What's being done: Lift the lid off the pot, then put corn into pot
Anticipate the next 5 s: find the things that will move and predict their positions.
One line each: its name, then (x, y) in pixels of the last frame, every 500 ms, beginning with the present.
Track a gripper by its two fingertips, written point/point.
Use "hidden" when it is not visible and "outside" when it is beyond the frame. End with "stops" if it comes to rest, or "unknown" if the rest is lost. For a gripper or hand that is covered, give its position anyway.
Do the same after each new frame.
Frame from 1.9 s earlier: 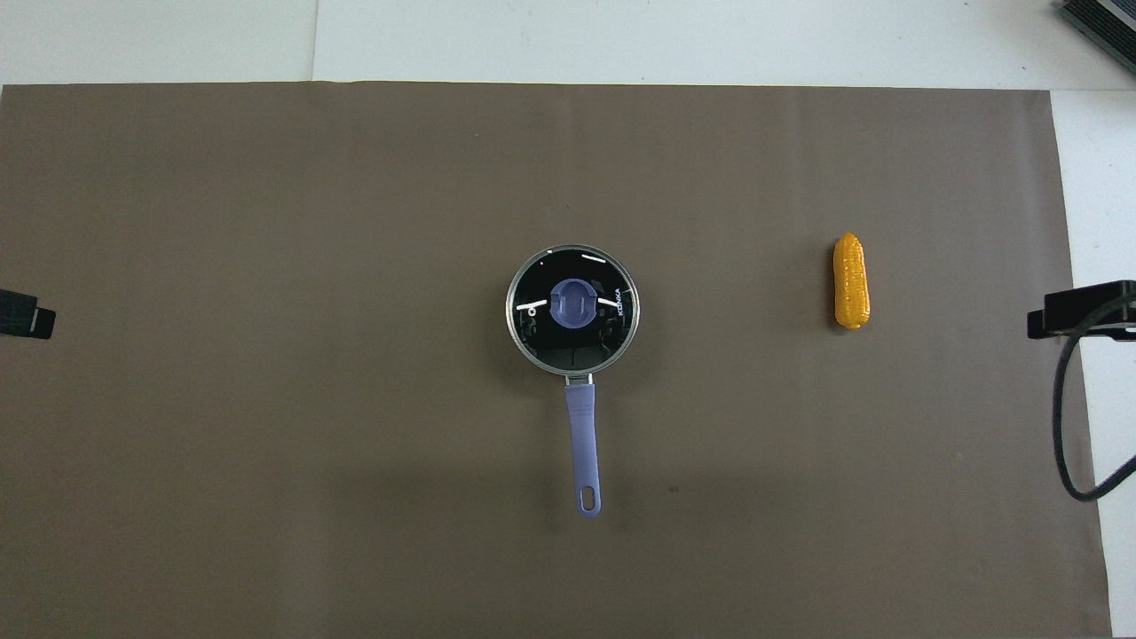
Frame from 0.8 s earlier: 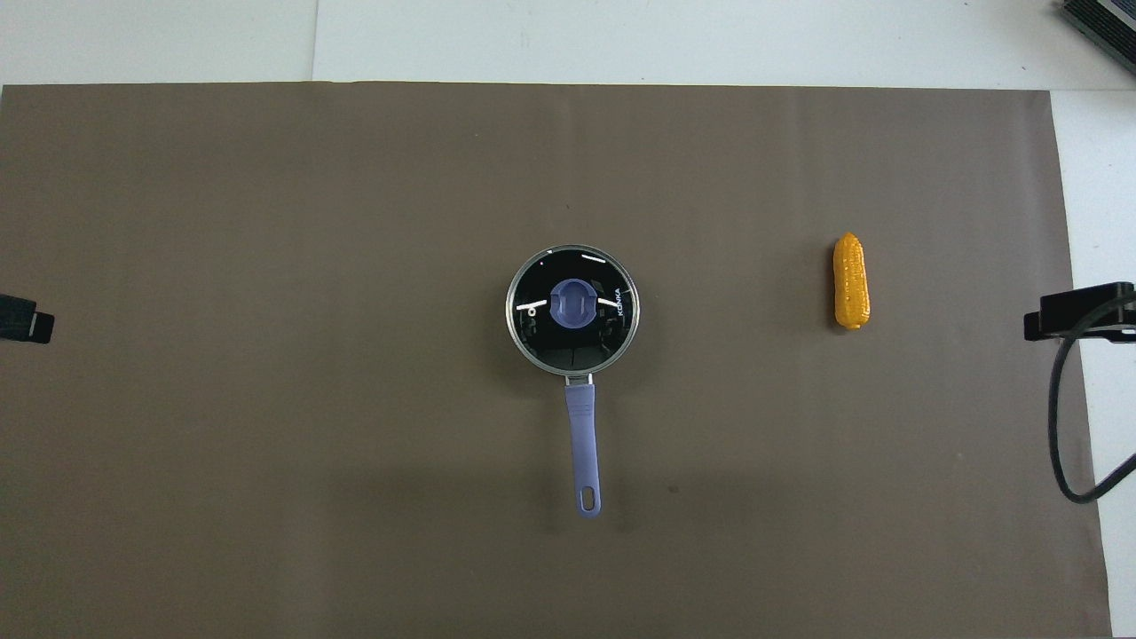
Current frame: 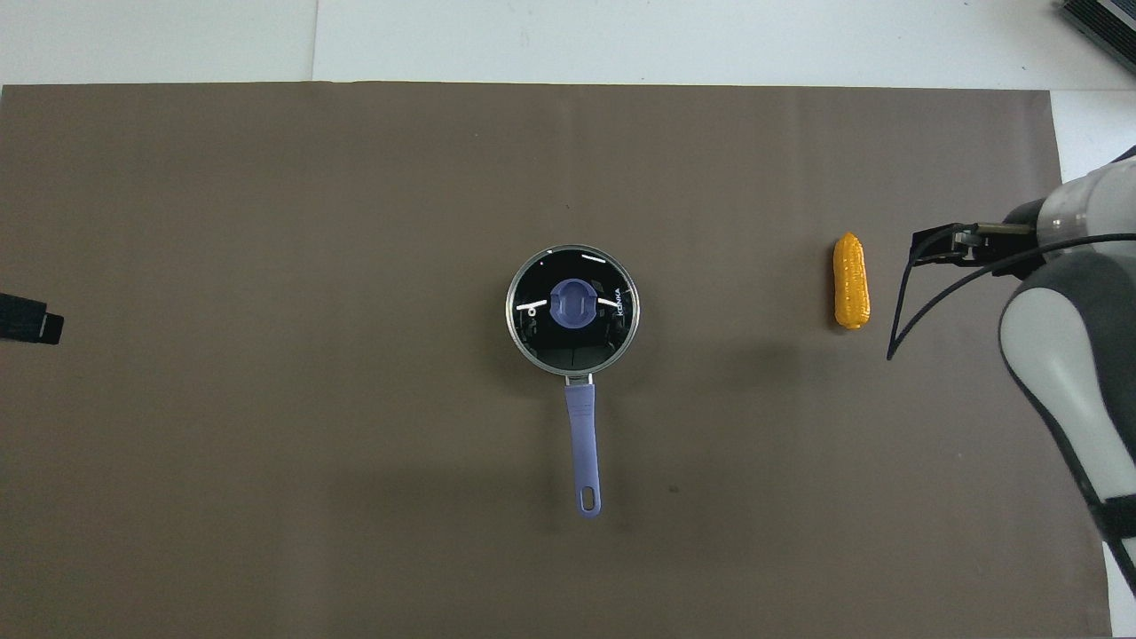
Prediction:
glass lid with blue knob: (573, 309) (573, 309) (573, 309) (573, 309) (573, 309) (573, 309) (573, 309) (571, 305) (565, 295) (545, 281) (431, 246)
yellow corn cob: (852, 282) (852, 282) (852, 282) (852, 282) (853, 280) (877, 264) (927, 258) (960, 289) (929, 299) (910, 302) (779, 317)
robot's left gripper: (44, 328)/outside (132, 308)/(20, 290) (348, 298)/(249, 287) (474, 285)/(387, 275) (571, 290)/(497, 286) (601, 293)/(529, 293) (606, 305)/(537, 304) (593, 300)/(549, 300) (585, 290)/(541, 288) (563, 273)/(517, 273) (448, 227)/(400, 226)
robot's right gripper: (992, 265)/(915, 256) (925, 262)/(859, 255) (890, 290)/(830, 284) (883, 269)/(823, 264) (867, 268)/(823, 267) (877, 241)/(851, 240) (934, 237)/(904, 236) (964, 274)/(931, 271) (939, 280)/(906, 276) (924, 285)/(891, 279) (861, 315)/(830, 302)

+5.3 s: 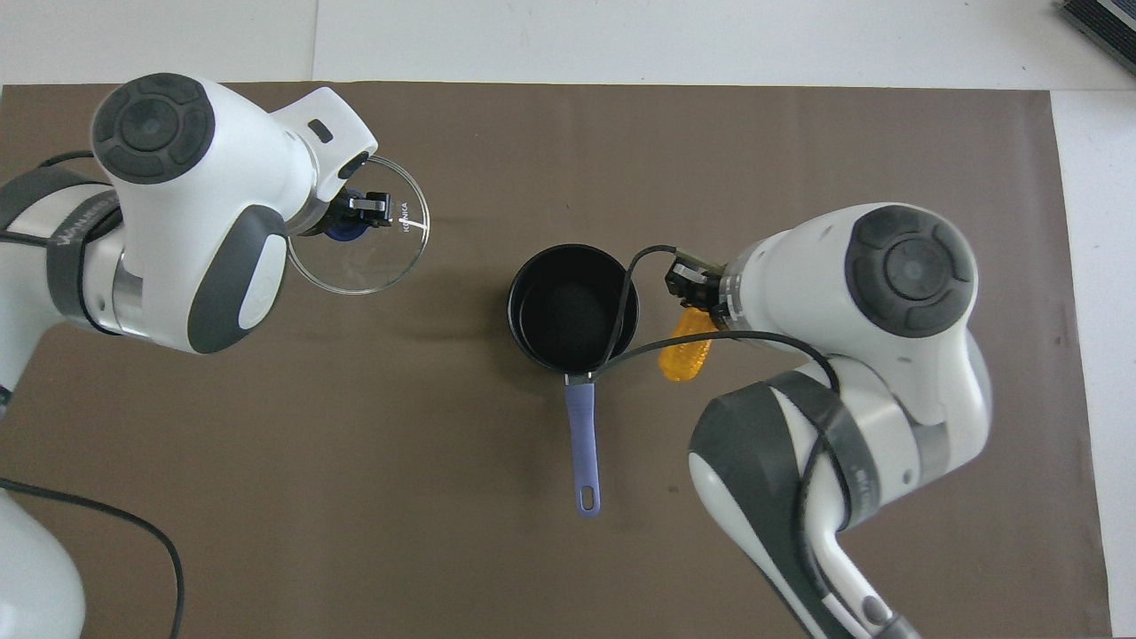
glass lid with blue knob: (359, 224) (228, 217) (186, 226) (192, 249) (216, 269) (226, 280) (234, 289) stops
yellow corn cob: (694, 327) (587, 307) (563, 313) (569, 309) (556, 313) stops
robot's left gripper: (366, 215)/(318, 212) (230, 209)/(184, 205) (186, 221)/(142, 214) (196, 245)/(156, 240) (219, 263)/(181, 257) (231, 274)/(194, 267) (236, 282)/(199, 276) (238, 281)/(187, 272) (222, 256)/(157, 243) (160, 257)/(80, 237) (94, 258)/outside
robot's right gripper: (714, 313)/(686, 297) (606, 293)/(581, 280) (583, 302)/(558, 294) (587, 295)/(562, 289) (594, 297)/(545, 288) (647, 256)/(582, 240) (828, 273)/(748, 266) (999, 327)/(909, 326) (1110, 318)/(1013, 319) outside/(1080, 304) outside/(1068, 308)

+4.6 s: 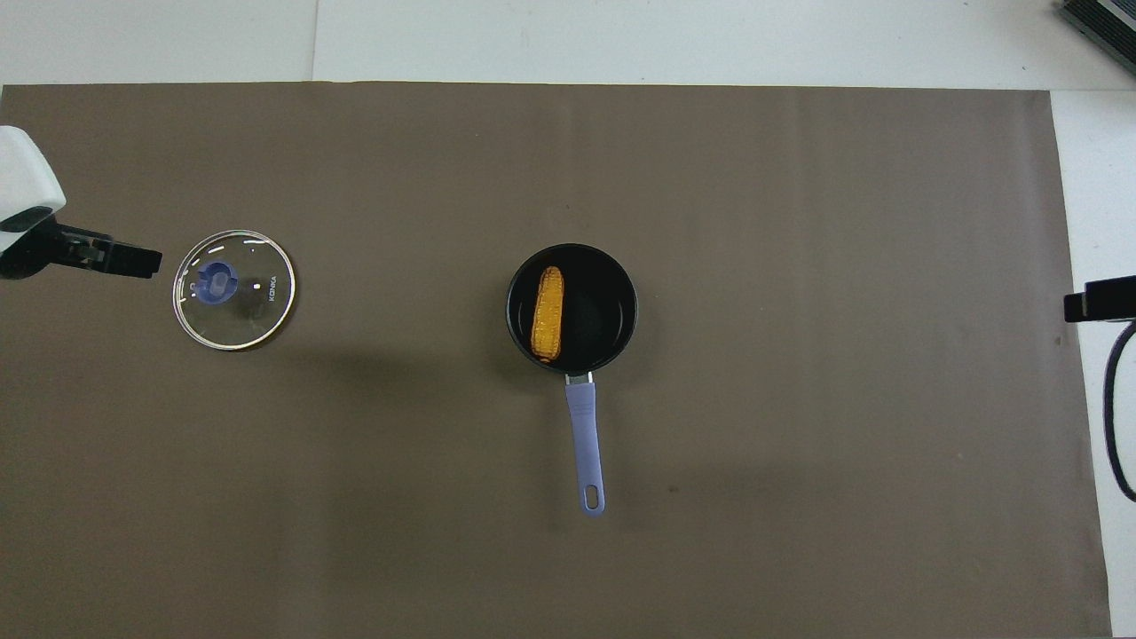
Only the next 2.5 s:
robot's left gripper: (143, 258)/(57, 237) (89, 263)/outside (53, 271)/outside (46, 282)/outside (42, 286)/outside (45, 291)/outside

